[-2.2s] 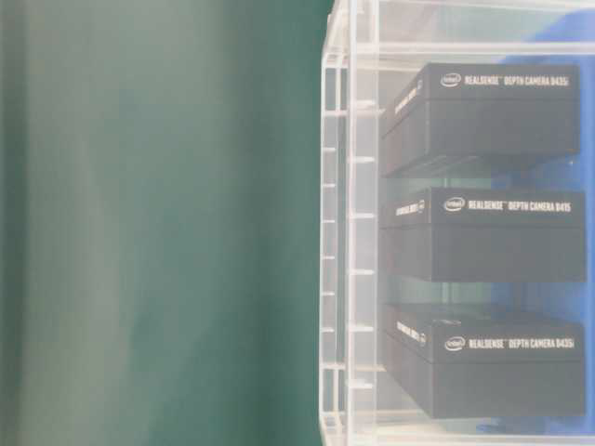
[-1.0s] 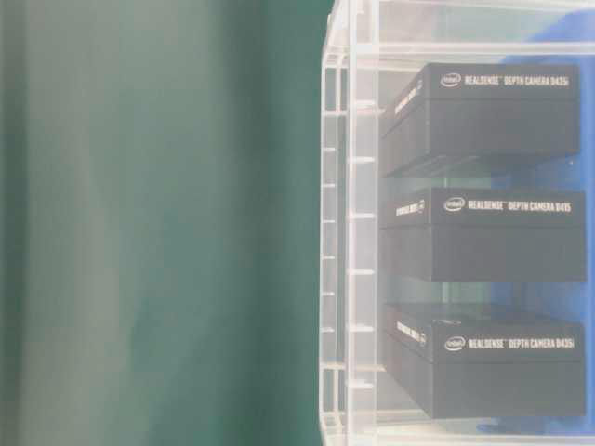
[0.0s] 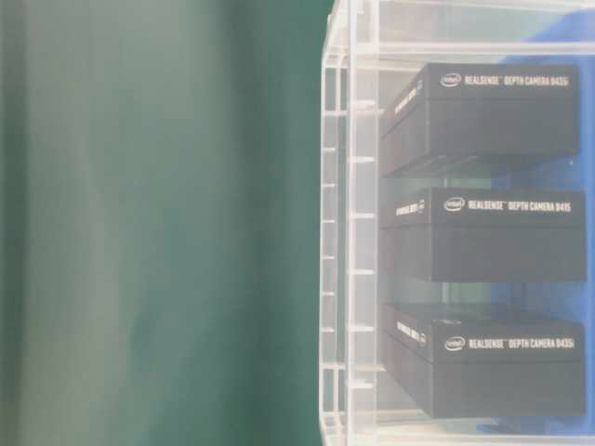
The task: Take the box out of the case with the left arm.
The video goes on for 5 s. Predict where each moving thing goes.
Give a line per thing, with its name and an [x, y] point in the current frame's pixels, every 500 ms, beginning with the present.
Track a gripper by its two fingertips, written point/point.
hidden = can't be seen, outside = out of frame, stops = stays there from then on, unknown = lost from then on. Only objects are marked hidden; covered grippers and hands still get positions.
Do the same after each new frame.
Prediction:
robot's left gripper: outside outside outside outside outside outside outside outside outside [217, 390]/[199, 276] [244, 309]/[229, 195]

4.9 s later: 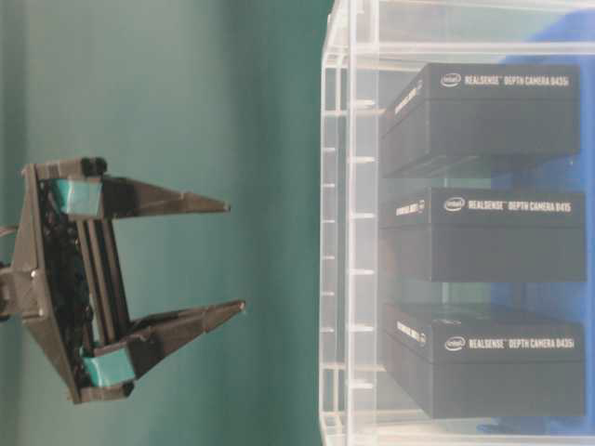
robot's left gripper: [239, 311]/[223, 198] [256, 305]/[242, 193] [265, 290]/[253, 178] [269, 290]/[257, 179] [269, 291]/[258, 180] [274, 289]/[263, 178] [311, 298]/[306, 189] [367, 296]/[360, 188] [404, 292]/[396, 186] [433, 297]/[428, 192] [434, 277]/[430, 210]

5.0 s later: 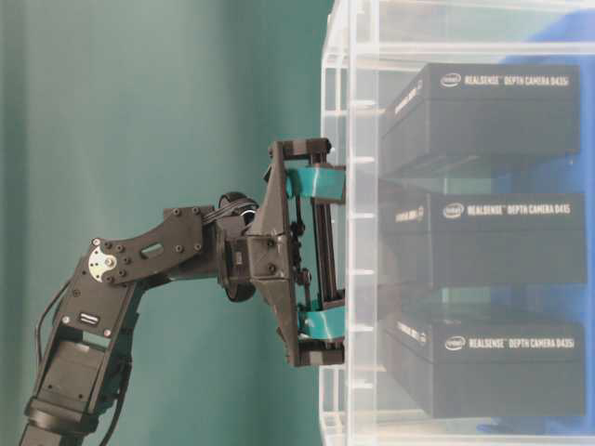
black RealSense D415 box: [485, 240] [485, 242] [475, 255] [326, 234] [249, 243] [219, 252] [219, 252] [219, 252] [219, 253] [203, 243] [186, 257]
robot's left gripper: [434, 278]/[430, 209] [434, 273]/[429, 209] [412, 284]/[411, 219] [272, 266]/[269, 201] [177, 285]/[174, 218] [175, 286]/[171, 219] [175, 286]/[171, 219] [175, 286]/[171, 219] [173, 286]/[170, 219] [146, 283]/[140, 199] [89, 327]/[81, 204]

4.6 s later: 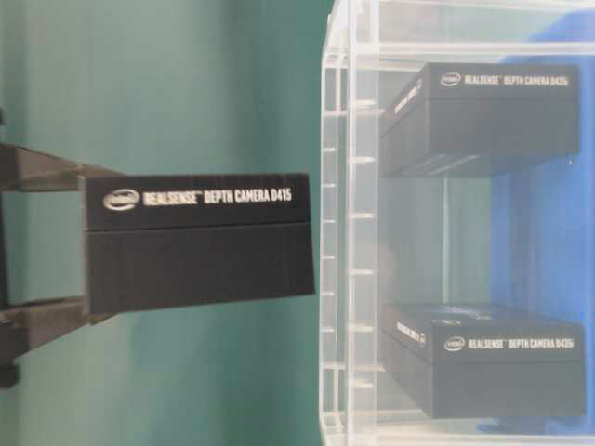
black RealSense D415 box: [198, 241] [182, 262] [166, 284] [274, 298] [459, 307] [540, 304] [555, 302] [561, 295] [567, 271] stops
robot's left gripper: [136, 286]/[130, 196] [71, 343]/[62, 210] [68, 346]/[59, 211] [210, 331]/[203, 198] [425, 354]/[410, 225] outside/[592, 213] outside outside outside [406, 340]/[368, 122] [315, 355]/[280, 143]

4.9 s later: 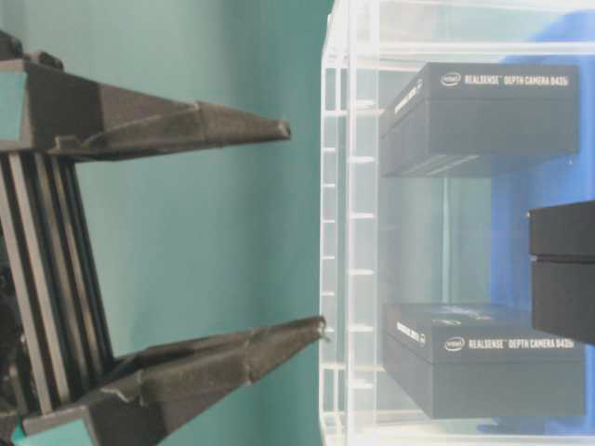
robot's left gripper: [316, 336]/[278, 123] outside/[217, 394] outside outside outside outside outside/[223, 421] [227, 394]/[215, 284] [238, 387]/[228, 275] [246, 394]/[239, 282] [246, 394]/[239, 283]

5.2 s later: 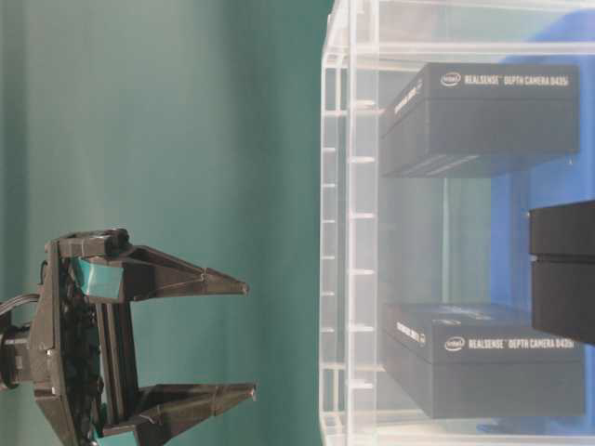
black RealSense D435i box: [484, 361] [484, 361] [484, 361] [484, 357] [484, 354] [482, 355] [471, 360] [459, 366] [416, 369] [249, 368] [195, 371]
robot's left gripper: [246, 393]/[239, 282] [260, 396]/[254, 285] [331, 399]/[327, 293] [398, 397]/[394, 292] [427, 389]/[424, 284] [427, 385]/[424, 291] [428, 373]/[425, 306] [424, 384]/[422, 316] [348, 387]/[345, 319] [208, 393]/[201, 324] [157, 396]/[149, 327]

